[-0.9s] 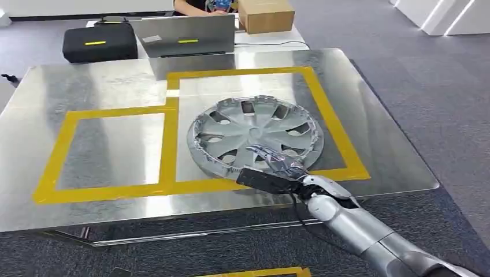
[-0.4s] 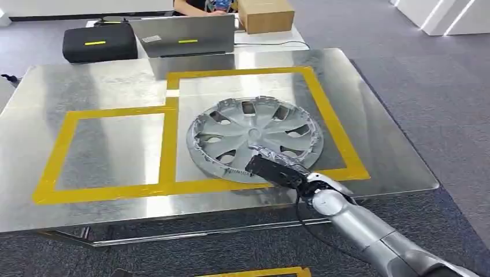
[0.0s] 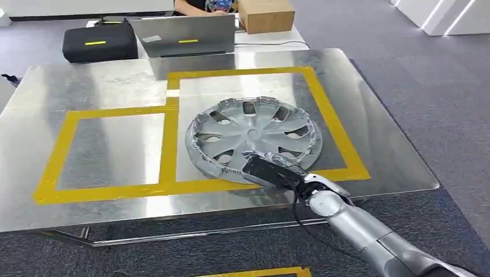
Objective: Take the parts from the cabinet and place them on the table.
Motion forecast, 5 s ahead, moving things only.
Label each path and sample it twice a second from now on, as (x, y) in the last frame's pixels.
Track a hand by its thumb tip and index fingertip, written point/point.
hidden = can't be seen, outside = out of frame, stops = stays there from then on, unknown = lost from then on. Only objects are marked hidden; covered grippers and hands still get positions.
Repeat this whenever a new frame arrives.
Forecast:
gray plastic hubcap: (253, 141) (241, 146) (238, 146) (250, 138) (263, 123) (275, 107) (286, 90) (288, 90) (289, 90) (275, 130) (266, 158)
five-fingered robot hand: (262, 170)/(243, 154) (264, 174)/(255, 160) (262, 173)/(253, 161) (254, 156)/(264, 159) (270, 146)/(284, 156) (291, 139)/(305, 153) (312, 132)/(326, 151) (314, 132)/(327, 151) (315, 132)/(328, 151) (318, 120)/(330, 133) (322, 112)/(376, 96)

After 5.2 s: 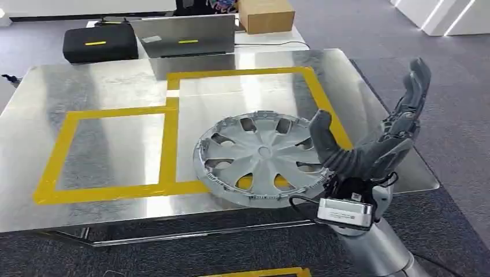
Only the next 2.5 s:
five-fingered robot hand: (323, 112)/(407, 79) (346, 122)/(430, 93) (370, 132)/(454, 107) (385, 138)/(468, 116) stops

